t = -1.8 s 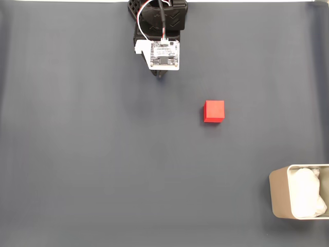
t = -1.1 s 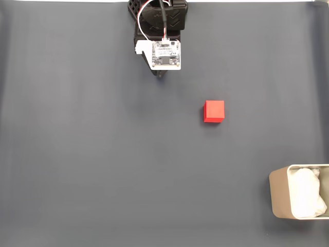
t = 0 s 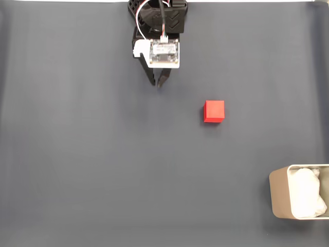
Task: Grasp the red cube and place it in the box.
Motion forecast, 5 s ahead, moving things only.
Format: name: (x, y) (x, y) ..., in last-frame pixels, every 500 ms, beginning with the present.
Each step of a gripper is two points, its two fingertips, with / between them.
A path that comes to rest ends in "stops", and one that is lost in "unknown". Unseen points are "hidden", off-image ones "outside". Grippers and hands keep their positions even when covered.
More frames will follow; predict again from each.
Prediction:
gripper: (177, 87)/(177, 87) (183, 91)/(183, 91) (184, 92)/(184, 92) (197, 101)/(198, 101) (220, 93)/(221, 93) (228, 85)/(234, 81) (224, 82)/(244, 69) (221, 92)/(252, 73) (215, 97)/(248, 78) (214, 100)/(247, 82) (212, 102)/(246, 84)

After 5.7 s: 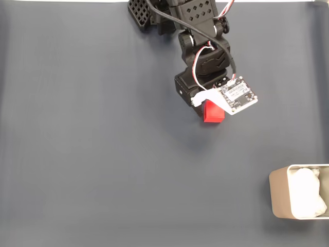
red cube: (214, 111) (216, 112) (220, 112) (221, 112) (221, 112) (223, 113) (232, 116) (256, 125) (288, 142) (309, 161) (319, 177)
gripper: (215, 107)/(249, 89) (220, 109)/(255, 91) (225, 110)/(259, 91) (224, 109)/(247, 96) (223, 109)/(238, 99) (224, 109)/(236, 101) (234, 114)/(246, 105) (260, 124)/(274, 114) (294, 141)/(308, 130) (314, 159)/outside (328, 174)/outside

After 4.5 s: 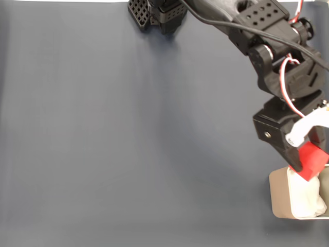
red cube: (309, 161) (319, 177) (322, 187) (322, 190) (322, 190) (318, 191) (301, 192) (302, 189) stops
gripper: (314, 159)/outside (328, 174)/outside outside outside outside outside outside outside outside (263, 204)/(263, 204) (189, 133)/(189, 133)

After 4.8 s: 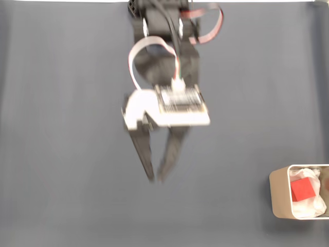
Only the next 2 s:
gripper: (202, 170)/(202, 170) (183, 104)/(183, 104) (175, 82)/(175, 82) (171, 69)/(171, 69) (171, 69)/(171, 69)

